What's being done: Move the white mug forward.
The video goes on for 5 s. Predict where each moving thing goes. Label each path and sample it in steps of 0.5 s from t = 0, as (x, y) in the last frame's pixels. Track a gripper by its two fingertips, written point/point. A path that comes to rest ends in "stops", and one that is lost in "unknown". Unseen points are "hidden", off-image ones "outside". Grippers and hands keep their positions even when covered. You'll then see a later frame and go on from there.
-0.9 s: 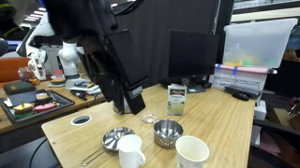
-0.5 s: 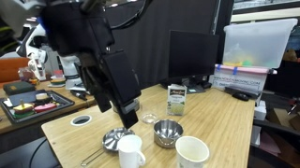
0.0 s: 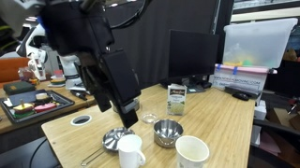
black two-finger gripper: (131, 125)/(106, 109) (133, 105)/(107, 95) (131, 101)/(108, 93) (130, 98)/(109, 91) (134, 115)/(120, 109) (134, 118)/(122, 111) (129, 135)/(121, 124) (124, 151)/(120, 137) (123, 159)/(121, 143) (122, 166)/(122, 149) (123, 166)/(124, 152)

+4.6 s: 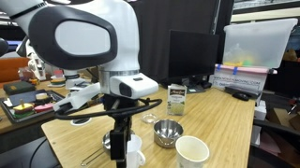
white mug: (130, 153) (131, 153) (131, 153) (131, 154) (126, 152) (114, 140) (91, 127) (57, 112) (43, 117) (48, 119) (62, 118)
black two-finger gripper: (121, 166)/(122, 150) (124, 166)/(125, 152) (126, 166)/(127, 155) (128, 166)/(129, 157) (124, 157)/(124, 153) (113, 144)/(112, 140) (91, 128)/(90, 125) (60, 111)/(58, 109) (47, 115)/(45, 113) (53, 117)/(51, 116) (68, 116)/(65, 115)

